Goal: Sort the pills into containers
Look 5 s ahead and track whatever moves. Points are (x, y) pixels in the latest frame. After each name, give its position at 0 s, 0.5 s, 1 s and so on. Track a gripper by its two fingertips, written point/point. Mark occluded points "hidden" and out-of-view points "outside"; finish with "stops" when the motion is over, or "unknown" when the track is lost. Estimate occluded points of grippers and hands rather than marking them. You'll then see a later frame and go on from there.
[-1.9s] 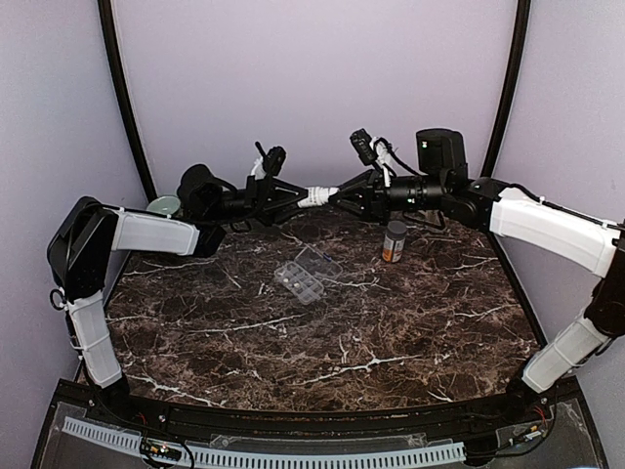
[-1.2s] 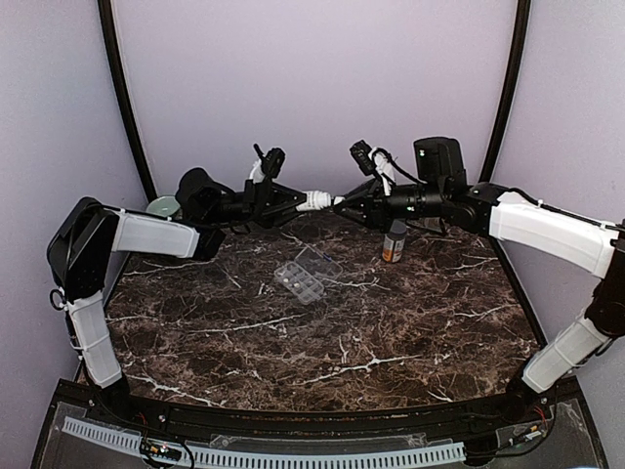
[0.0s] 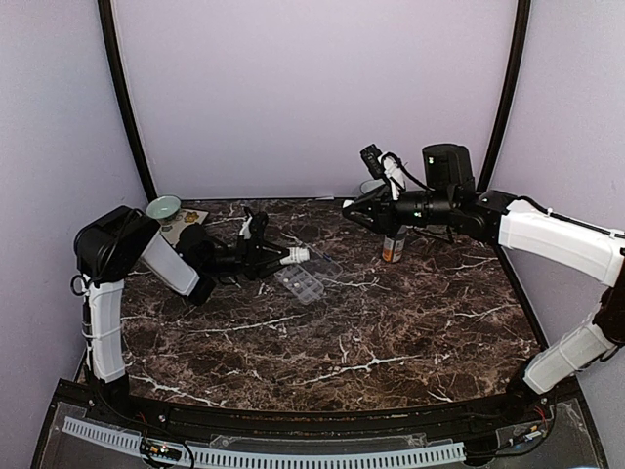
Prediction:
white pill bottle: (294, 256) (290, 268) (287, 273) (284, 277) (284, 278) (285, 280) (286, 283) (286, 285) (286, 284) (287, 277) (286, 270)
robot's left gripper: (291, 258)/(289, 253) (288, 270)/(286, 264) (285, 276)/(283, 270) (282, 280)/(281, 274) (281, 280)/(280, 275) (280, 282)/(281, 276) (282, 286)/(284, 282) (282, 288)/(285, 284) (282, 287)/(285, 282) (285, 276)/(286, 272) (281, 274)/(281, 269)

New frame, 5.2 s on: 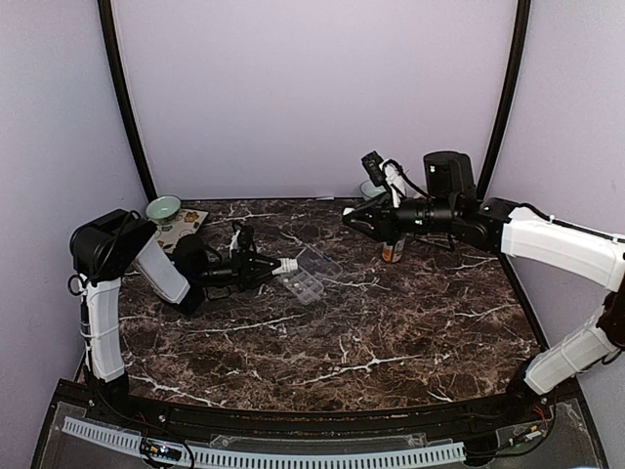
white pill bottle: (284, 267) (286, 251) (288, 219) (294, 198) (298, 193) (301, 194) (303, 197) stops
white bottle cap: (349, 215) (342, 211) (332, 208) (326, 199) (324, 197) stops
robot's left gripper: (281, 270)/(280, 265) (283, 254)/(281, 248) (286, 223)/(283, 216) (294, 202)/(289, 195) (299, 194)/(293, 186) (302, 197)/(295, 190) (304, 201)/(297, 194) stops
robot's right gripper: (344, 219)/(349, 214) (338, 215)/(342, 210) (328, 214)/(332, 209) (321, 201)/(325, 197) stops

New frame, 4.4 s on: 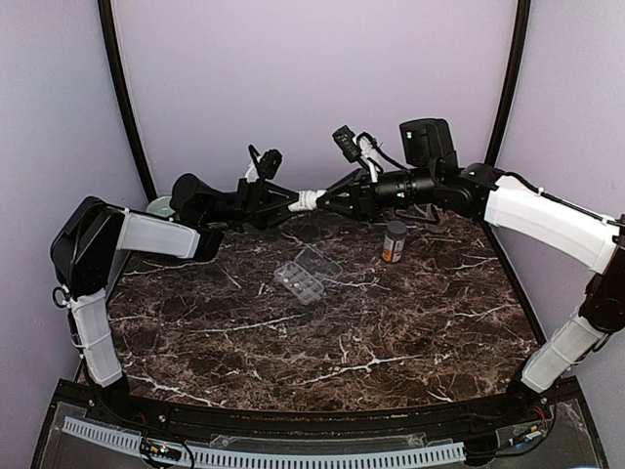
white pill bottle: (304, 201) (304, 200) (304, 199) (303, 195) (300, 185) (297, 182) (294, 184) (292, 172) (293, 175) (291, 186) (289, 192)
white bottle cap: (320, 198) (320, 198) (320, 197) (318, 193) (315, 184) (312, 182) (310, 183) (309, 171) (309, 174) (307, 185) (306, 191)
robot's left gripper: (306, 205)/(300, 199) (307, 203)/(301, 196) (307, 202)/(301, 196) (307, 200)/(301, 194) (304, 185)/(299, 181) (295, 185)/(295, 185) (294, 187)/(294, 188) (294, 170)/(292, 171) (294, 177)/(293, 178) (292, 192)/(291, 195) (289, 194)/(288, 197)
robot's right gripper: (319, 201)/(322, 196) (318, 201)/(322, 196) (318, 201)/(321, 196) (314, 199)/(318, 196) (311, 181)/(316, 182) (306, 179)/(310, 184) (305, 182)/(307, 190) (306, 165)/(305, 174) (306, 169)/(306, 178) (304, 184)/(305, 194) (301, 185)/(302, 196)

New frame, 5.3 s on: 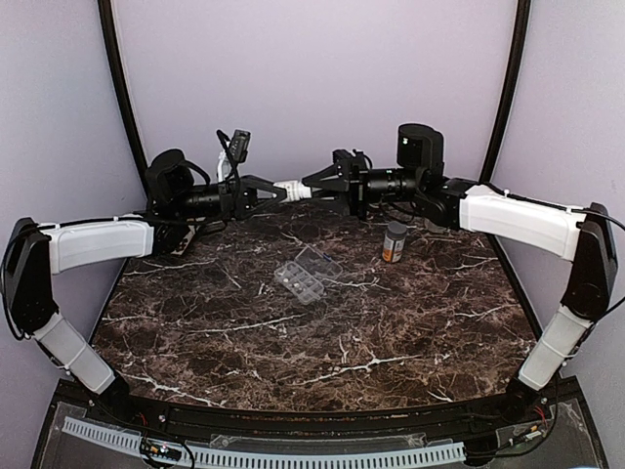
white pill bottle: (289, 191) (308, 216) (307, 216) (306, 212) (308, 206) (316, 202) stops
white bottle cap: (306, 190) (324, 217) (322, 217) (321, 212) (322, 205) (332, 201) stops
robot's left gripper: (291, 193)/(288, 195) (306, 214)/(302, 216) (304, 214)/(300, 216) (303, 212)/(298, 212) (304, 207)/(299, 204) (315, 204)/(310, 199) stops
robot's right gripper: (302, 184)/(303, 195) (295, 177)/(298, 197) (305, 181)/(312, 199) (337, 171)/(354, 178) (390, 170)/(419, 161) (370, 164)/(388, 150) (346, 205)/(362, 186) (333, 207)/(347, 189) (329, 208)/(340, 193) (327, 203)/(333, 194) (327, 201)/(331, 195)

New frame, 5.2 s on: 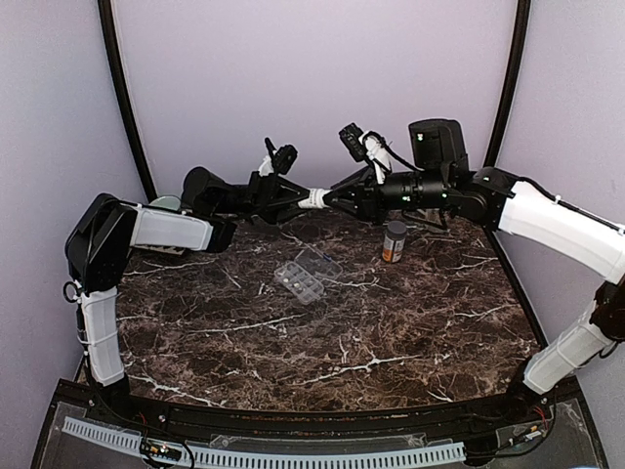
white pill bottle: (313, 199) (313, 190) (313, 180) (313, 170) (312, 162) (311, 162) (317, 168) (323, 179) (316, 179) (314, 182) (315, 187)
white bottle cap: (328, 198) (327, 188) (327, 178) (327, 168) (326, 161) (325, 160) (331, 166) (336, 178) (329, 177) (328, 180) (329, 186)
robot's left gripper: (317, 203)/(312, 196) (315, 198)/(309, 191) (316, 186)/(310, 181) (315, 173)/(311, 170) (313, 164)/(310, 161) (310, 164)/(307, 161) (314, 170)/(311, 167) (322, 179)/(318, 177) (313, 179)/(310, 177) (313, 183)/(310, 180) (313, 188)/(310, 185)
robot's right gripper: (324, 198)/(329, 193) (322, 189)/(327, 188) (323, 176)/(327, 179) (324, 163)/(327, 168) (323, 152)/(325, 159) (322, 152)/(323, 160) (318, 155)/(321, 166) (316, 163)/(321, 175) (324, 165)/(331, 175) (332, 167)/(341, 175) (337, 165)/(347, 169)

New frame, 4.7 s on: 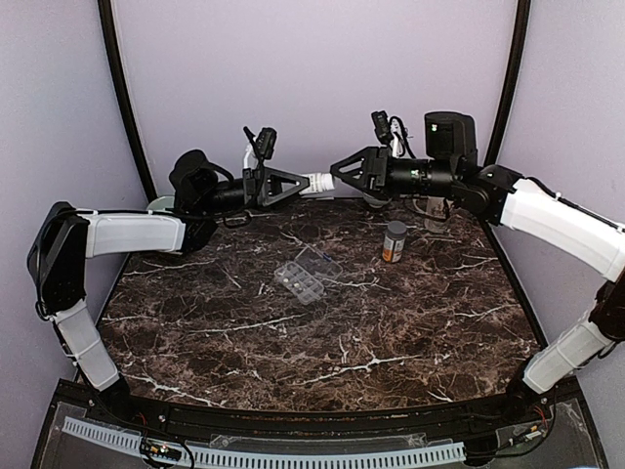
white pill bottle: (314, 183) (315, 190) (316, 193) (316, 193) (316, 194) (315, 196) (314, 196) (313, 186) (313, 179) (315, 174) (316, 167)
white bottle cap: (328, 182) (329, 189) (332, 193) (333, 194) (332, 195) (331, 197) (330, 197) (327, 186) (327, 178) (329, 173) (330, 164)
robot's left gripper: (313, 185)/(310, 182) (312, 190)/(309, 187) (315, 195)/(310, 190) (316, 195)/(311, 190) (316, 196)/(311, 191) (317, 198)/(312, 192) (317, 199)/(311, 193) (315, 188)/(310, 182) (314, 175)/(308, 170) (317, 176)/(313, 172) (317, 171)/(314, 166)
robot's right gripper: (332, 169)/(342, 176) (341, 176)/(352, 176) (345, 196)/(357, 182) (334, 211)/(346, 193) (331, 205)/(343, 188) (324, 204)/(332, 190) (326, 200)/(331, 193) (323, 187)/(329, 182) (322, 169)/(327, 168) (324, 170)/(330, 171) (326, 160)/(330, 164)

